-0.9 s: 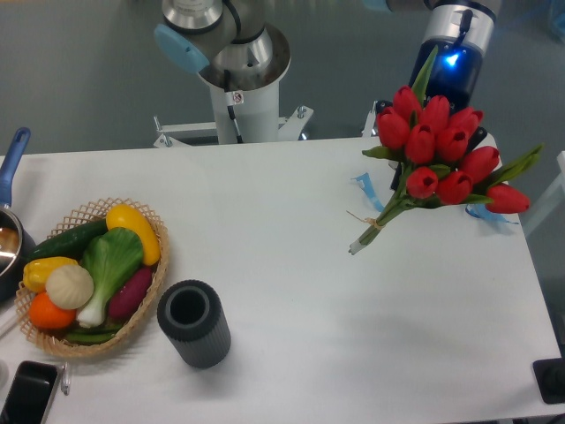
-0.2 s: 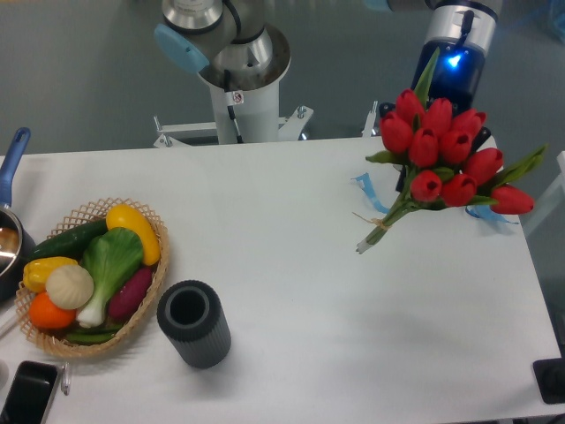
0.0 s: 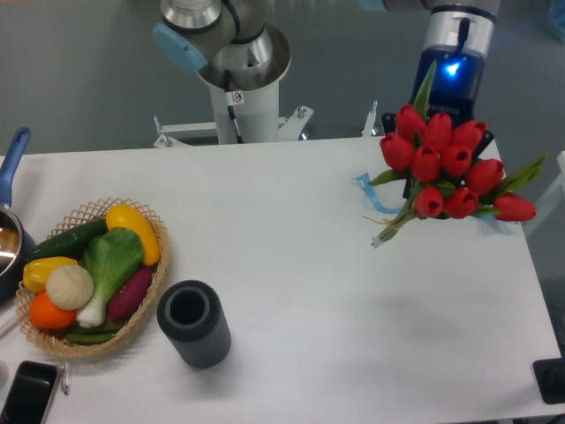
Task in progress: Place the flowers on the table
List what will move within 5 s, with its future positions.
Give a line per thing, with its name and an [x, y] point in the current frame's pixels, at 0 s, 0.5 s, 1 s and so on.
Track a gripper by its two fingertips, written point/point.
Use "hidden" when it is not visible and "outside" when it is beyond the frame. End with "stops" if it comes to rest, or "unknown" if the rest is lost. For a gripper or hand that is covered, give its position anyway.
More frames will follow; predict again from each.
red tulip bouquet: [444, 173] [431, 200] [412, 246] [401, 283] [389, 319] [380, 335] [375, 336] [371, 336] stops
gripper: [435, 201]/[408, 196] [425, 219]/[401, 216] [418, 246]/[396, 243] [415, 269]/[397, 264] [409, 299]/[392, 292] [399, 315]/[381, 306] [399, 318]/[373, 306] [420, 324]/[370, 307] [461, 291]/[404, 275] [499, 222]/[442, 201] [520, 155]/[466, 131]

